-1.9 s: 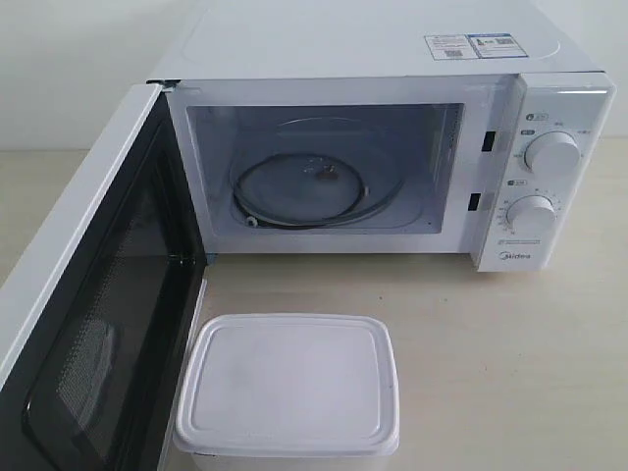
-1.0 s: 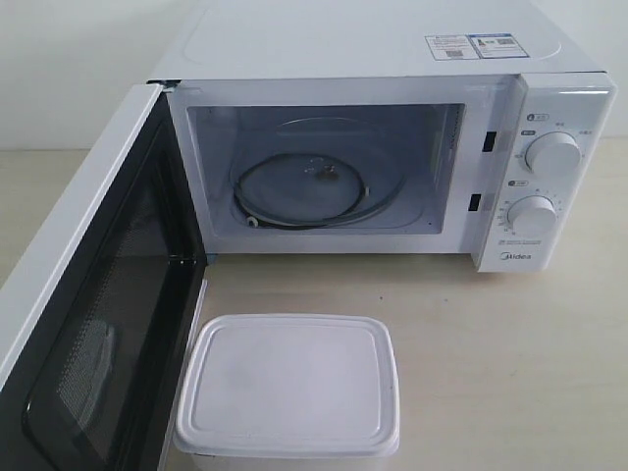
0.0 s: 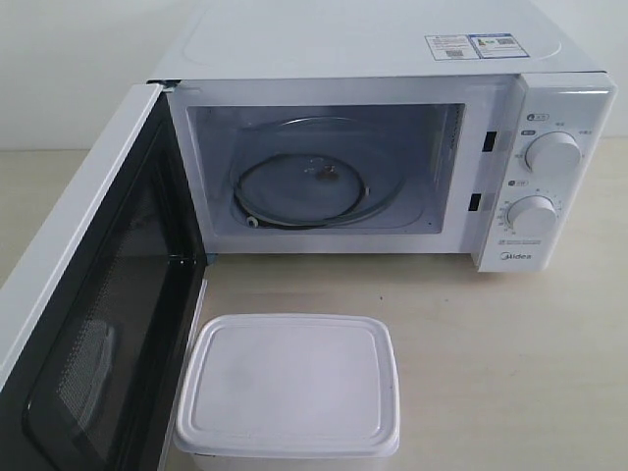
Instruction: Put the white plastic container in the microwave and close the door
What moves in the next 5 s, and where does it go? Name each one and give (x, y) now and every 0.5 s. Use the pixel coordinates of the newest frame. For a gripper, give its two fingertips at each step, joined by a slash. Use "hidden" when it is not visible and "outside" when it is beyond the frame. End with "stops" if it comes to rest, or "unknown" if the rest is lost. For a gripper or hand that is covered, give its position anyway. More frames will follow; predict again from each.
white plastic container: (289, 392) (289, 392) (289, 392) (289, 392) (289, 392) (289, 392) (286, 356) (283, 321) stops
robot's right gripper: outside outside outside (558, 230)/(558, 230) (424, 400)/(424, 400) outside (357, 373)/(357, 373) (391, 314)/(391, 314) (406, 323)/(406, 323) (349, 333)/(367, 365) (304, 313)/(328, 347)

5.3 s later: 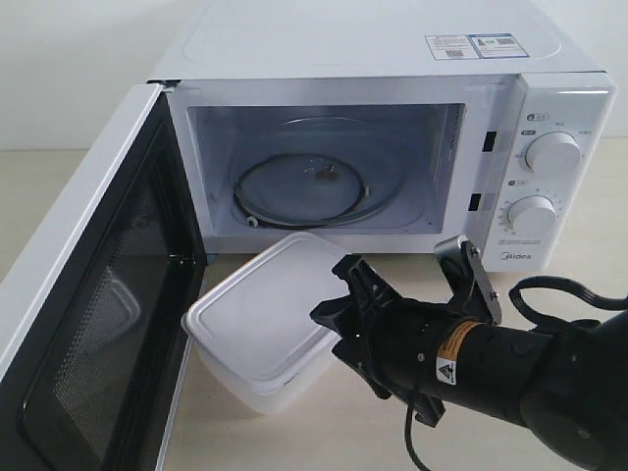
white plastic container: (283, 321) (282, 319) (281, 317) (280, 302) (288, 280) (322, 233) (349, 176) (321, 163) stops
robot's right gripper: (316, 309)/(337, 345) (321, 308)/(342, 344) (320, 321)/(331, 337) (318, 326)/(323, 333) (339, 311)/(345, 318) (367, 238)/(371, 247) (380, 202)/(383, 211) (327, 158)/(329, 166) (335, 164)/(339, 177) (299, 174)/(300, 175) (298, 213)/(298, 213)

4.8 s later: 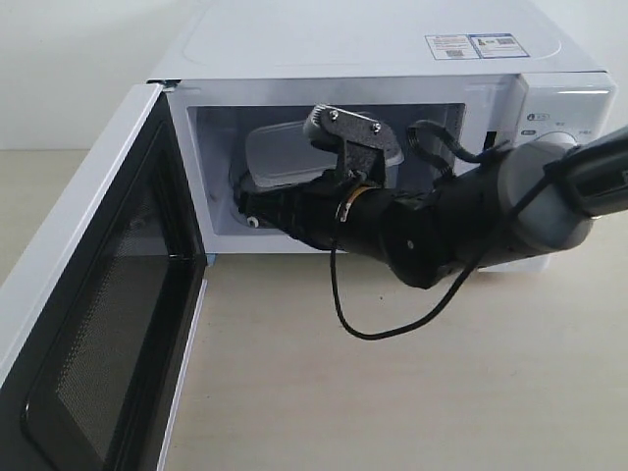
robot's right gripper: (285, 207)/(286, 208) (293, 184)/(293, 184) (287, 198)/(288, 198) (352, 267)/(353, 266) (370, 232)/(370, 232) (459, 118)/(459, 118) outside outside outside outside outside

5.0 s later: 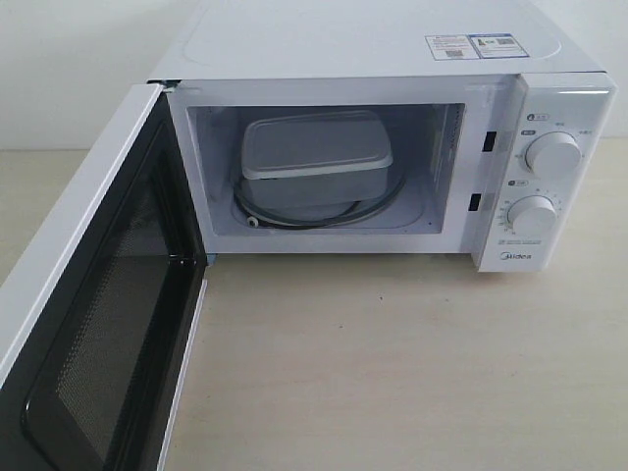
microwave door: (101, 309) (101, 309) (101, 309) (101, 309) (101, 309) (101, 309) (298, 279) (322, 252) (345, 226) (342, 211) (338, 196)
robot's left gripper: outside outside outside outside outside/(1, 36) (29, 246)/(32, 247) (182, 198)/(184, 198) (194, 159)/(196, 160) (259, 154)/(261, 155) (275, 147)/(277, 148) (220, 188)/(222, 189)

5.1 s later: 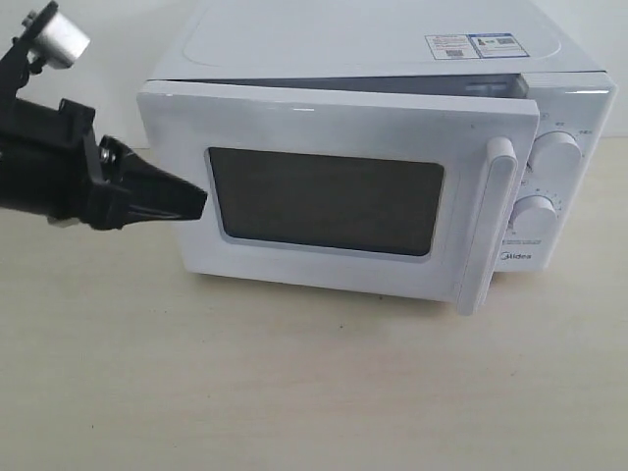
microwave door: (338, 193) (338, 193) (338, 193) (337, 192) (335, 185) (331, 177) stops
robot's left gripper: (209, 203)/(211, 204) (146, 263)/(148, 264) (113, 273)/(116, 275) (110, 270)/(113, 272) (110, 269)/(113, 271) (110, 269)/(112, 271) (98, 254)/(101, 256) (85, 239)/(89, 241) stops
robot's right gripper: outside (536, 157)/(536, 157) (395, 163)/(396, 163) (446, 142)/(446, 142) (430, 134)/(431, 134) (457, 122)/(457, 122) (458, 133)/(458, 132) (589, 165)/(589, 165) outside outside outside

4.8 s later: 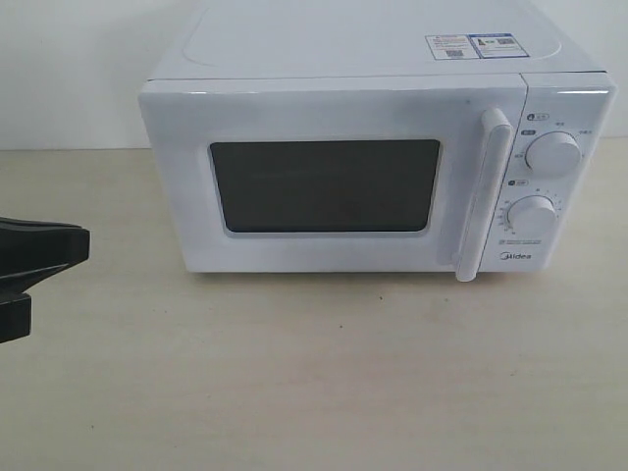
robot's left gripper: (85, 239)/(88, 241) (85, 239)/(88, 241) (85, 239)/(88, 241) (84, 239)/(88, 240) (84, 239)/(88, 240) (3, 178)/(7, 181) outside outside outside stops

